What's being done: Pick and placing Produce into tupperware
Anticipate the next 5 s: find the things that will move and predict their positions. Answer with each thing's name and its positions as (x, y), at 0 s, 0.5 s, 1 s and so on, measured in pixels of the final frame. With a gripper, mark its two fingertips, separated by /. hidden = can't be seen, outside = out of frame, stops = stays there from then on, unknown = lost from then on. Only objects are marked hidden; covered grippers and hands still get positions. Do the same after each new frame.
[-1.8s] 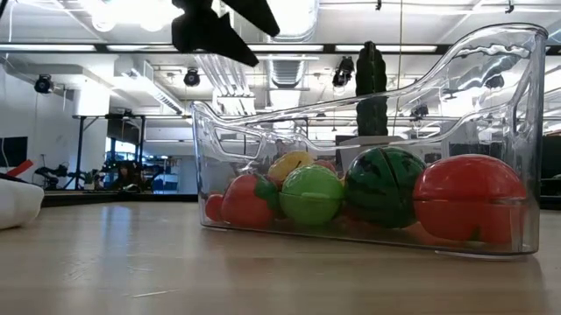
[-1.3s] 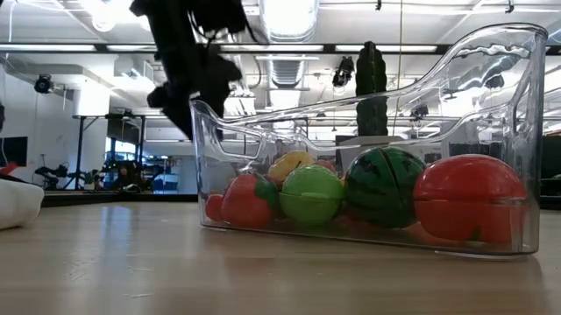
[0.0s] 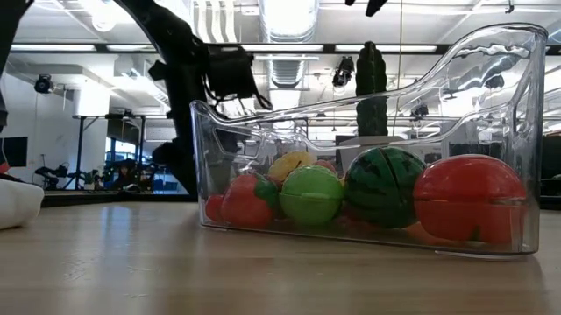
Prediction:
red strawberry with green leaves: hidden hidden hidden hidden (270, 65) (315, 117) (333, 154) stops
robot's left gripper: (202, 200)/(223, 197) (206, 207)/(227, 206) (211, 206)/(223, 206) (229, 169)/(237, 166) (269, 50)/(271, 31) (305, 93)/(321, 49) (238, 89)/(253, 49) (187, 73)/(197, 48) (167, 82)/(173, 66) (170, 80)/(177, 77) (184, 83)/(192, 82)
robot's right gripper: (350, 6)/(368, 16) (352, 3)/(370, 13) (352, 3)/(370, 14) (351, 3)/(369, 13) (353, 1)/(369, 12) outside outside/(387, 6) (323, 82)/(346, 93) (321, 110)/(357, 122) (330, 133)/(375, 149) (323, 156)/(364, 178)

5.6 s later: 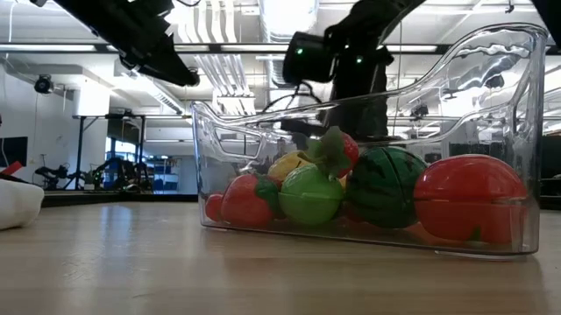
robot's right gripper: (304, 179)/(348, 190) (295, 191)/(337, 197) (298, 196)/(339, 200) (300, 197)/(338, 200) (303, 197)/(335, 199) (298, 164)/(330, 170) (303, 175)/(341, 181) (294, 175)/(336, 183) (295, 192)/(337, 197) stops

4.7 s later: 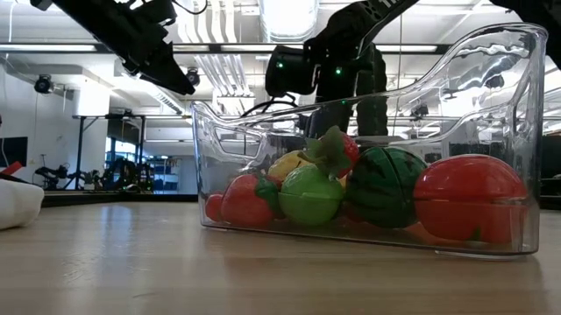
red strawberry with green leaves: (333, 154) (333, 154) (333, 154) (332, 156) (350, 190) (363, 212) stops
red apple: hidden hidden (333, 58) (365, 69) (356, 138) (340, 154) stops
robot's left gripper: (188, 92)/(194, 92) (188, 92)/(194, 92) (188, 94)/(195, 90) (187, 101)/(196, 86) (187, 122)/(196, 109) (199, 154)/(190, 160) (221, 180)/(213, 186) (222, 200)/(216, 206) (224, 202)/(219, 206) (223, 189)/(221, 191) (237, 71)/(234, 57)
robot's right gripper: (300, 193)/(332, 197) (297, 172)/(328, 178) (301, 38)/(330, 68) (358, 41)/(386, 78) (346, 54)/(385, 86) outside/(371, 12) outside/(374, 3) outside/(374, 4) outside/(374, 6) outside/(373, 9) outside/(374, 5)

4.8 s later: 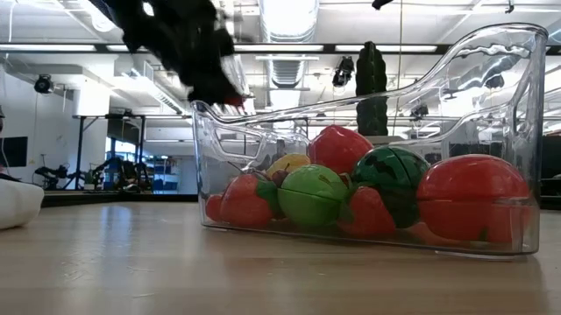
red strawberry with green leaves: (232, 97) (253, 20) (273, 161) (269, 166) stops
robot's left gripper: (239, 113)/(239, 106) (255, 37)/(251, 14) (284, 88)/(291, 41) (234, 77)/(226, 62) (222, 158)/(225, 158) (241, 174)/(241, 181) (242, 181)/(241, 183) (245, 201)/(244, 205) (250, 204)/(249, 209) (250, 205)/(250, 207) (252, 163)/(253, 162)
robot's right gripper: outside/(373, 7) outside outside outside outside outside outside/(399, 6) outside/(389, 21) stops

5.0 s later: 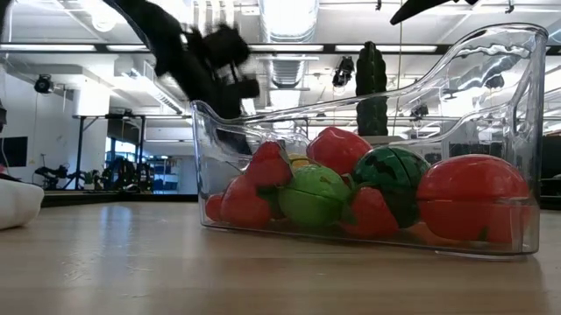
robot's left gripper: (252, 163)/(253, 162) (269, 63)/(266, 53) (283, 75)/(283, 34) (239, 107)/(234, 101) (257, 172)/(255, 172) (267, 190)/(265, 194) (273, 195)/(271, 196) (271, 205)/(270, 206) (271, 205)/(270, 206) (260, 148)/(260, 147) (278, 49)/(275, 42)
robot's right gripper: outside/(390, 23) outside/(390, 23) outside/(391, 24) outside/(395, 22) (362, 1)/(400, 35) (362, 3)/(400, 37) (360, 7)/(399, 40) stops

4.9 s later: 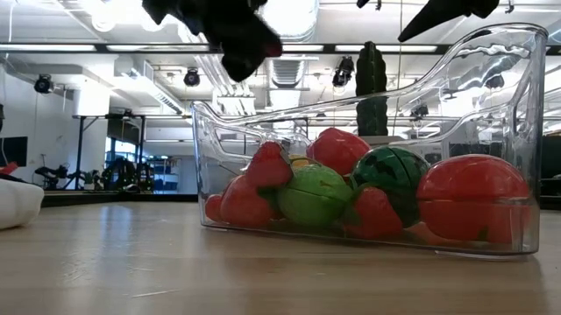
dark red cherry: (273, 48) (262, 75) (228, 155) (214, 186) stops
robot's left gripper: (278, 55)/(276, 49) (275, 76)/(274, 56) (288, 71)/(286, 49) (265, 150)/(266, 142) (270, 165)/(281, 157) (265, 176)/(279, 170) (266, 177)/(280, 171) (268, 167)/(263, 172) (267, 187)/(263, 190) (280, 184)/(277, 187) (282, 198)/(278, 202)
robot's right gripper: (360, 9)/(398, 40) (364, 13)/(402, 44) (367, 17)/(404, 48) (367, 20)/(406, 51) (362, 26)/(402, 55) (362, 26)/(402, 56) (362, 27)/(402, 56) (363, 29)/(403, 56) (367, 33)/(408, 61) stops

